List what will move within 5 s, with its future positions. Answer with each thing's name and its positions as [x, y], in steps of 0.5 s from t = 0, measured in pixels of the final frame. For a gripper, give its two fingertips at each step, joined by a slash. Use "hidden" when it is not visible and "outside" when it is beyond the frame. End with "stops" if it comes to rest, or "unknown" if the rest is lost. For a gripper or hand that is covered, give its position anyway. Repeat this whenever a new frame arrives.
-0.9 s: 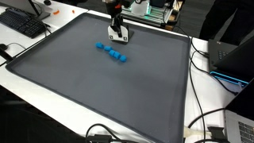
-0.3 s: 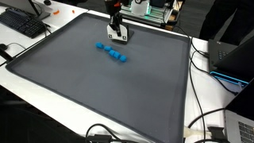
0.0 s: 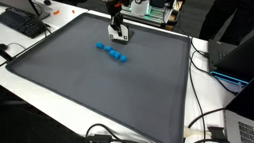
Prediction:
gripper: [121, 36]/[121, 36] [122, 36]/[122, 36] [122, 36]/[121, 36] [121, 37]/[121, 37] [121, 37]/[121, 37] [124, 36]/[122, 40] [123, 32]/[118, 39] [119, 29]/[115, 36] [116, 26]/[113, 33] [114, 21]/[112, 27] [111, 16]/[114, 22]

